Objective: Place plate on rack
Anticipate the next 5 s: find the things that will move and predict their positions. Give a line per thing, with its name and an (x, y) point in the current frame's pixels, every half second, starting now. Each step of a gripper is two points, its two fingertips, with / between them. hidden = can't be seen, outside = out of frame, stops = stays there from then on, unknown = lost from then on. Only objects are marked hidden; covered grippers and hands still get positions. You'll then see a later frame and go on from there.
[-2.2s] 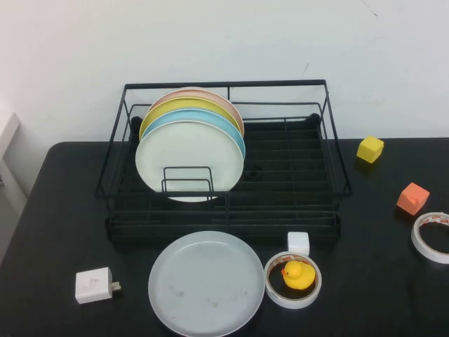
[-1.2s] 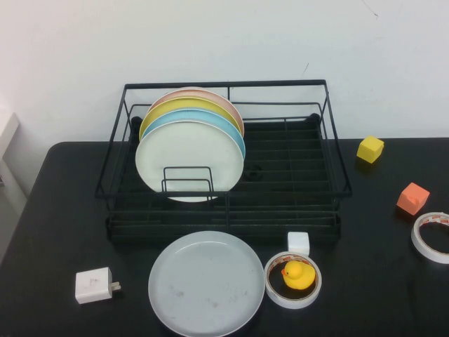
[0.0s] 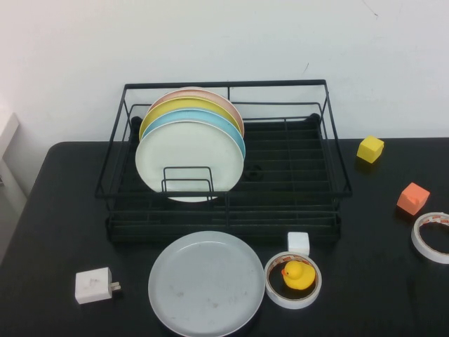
grey plate: (206, 284) (206, 284) (206, 284) (206, 284) (206, 284) (206, 284) (206, 284) (206, 284) (201, 298) (182, 272) (169, 250)
robot's left gripper: outside outside (34, 262)/(35, 262) (48, 268)/(48, 268) (50, 268)/(50, 268) (51, 268)/(51, 268) (53, 268)/(53, 268) (53, 268)/(53, 268) (54, 269)/(54, 269) (74, 263)/(74, 263) (99, 241)/(116, 224)
robot's right gripper: outside outside outside (296, 296)/(296, 296) (253, 328)/(254, 328) (250, 314)/(268, 319) (248, 294)/(266, 299) (248, 302)/(265, 308) (263, 302)/(264, 302) (237, 270)/(237, 271) (246, 215)/(246, 214)

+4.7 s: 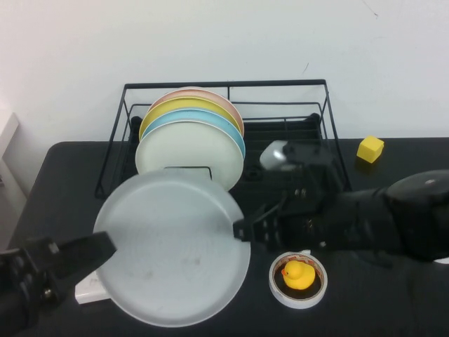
grey plate: (172, 248) (166, 252) (161, 256) (153, 256) (164, 249) (133, 133) (153, 120) (167, 141) (175, 140) (182, 145) (184, 168)
robot's left gripper: (100, 245)/(100, 245) (77, 251)/(114, 235) (61, 260)/(102, 247) (83, 260)/(89, 258) (91, 237)/(97, 238) (52, 88)/(59, 93) (104, 85)/(108, 91) (135, 116)/(137, 121) (148, 127)/(150, 133) (149, 115)/(151, 120) (147, 116)/(158, 146)
robot's right gripper: (237, 234)/(238, 234) (247, 214)/(248, 214) (232, 230)/(232, 229) (224, 228)/(225, 228) (202, 193)/(226, 175) (332, 60)/(339, 46) (406, 242)/(406, 241) (427, 269)/(427, 268) (427, 269)/(427, 269) (427, 267)/(427, 267) (425, 261)/(425, 261)

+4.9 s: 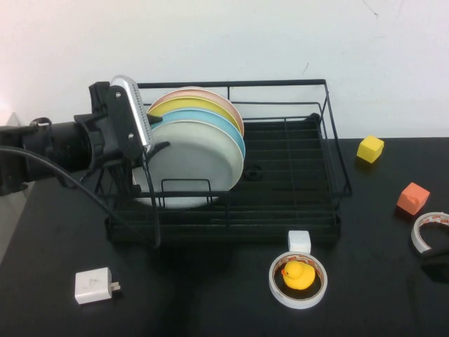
robot's left gripper: (149, 121)/(156, 140) (140, 96)/(151, 122) outside (96, 198)/(96, 198) (108, 296)/(109, 296) (115, 299)/(115, 299) (68, 271)/(68, 271) outside outside outside outside
robot's right gripper: (427, 266)/(427, 266) (421, 243)/(421, 243) outside outside outside outside outside outside outside outside outside

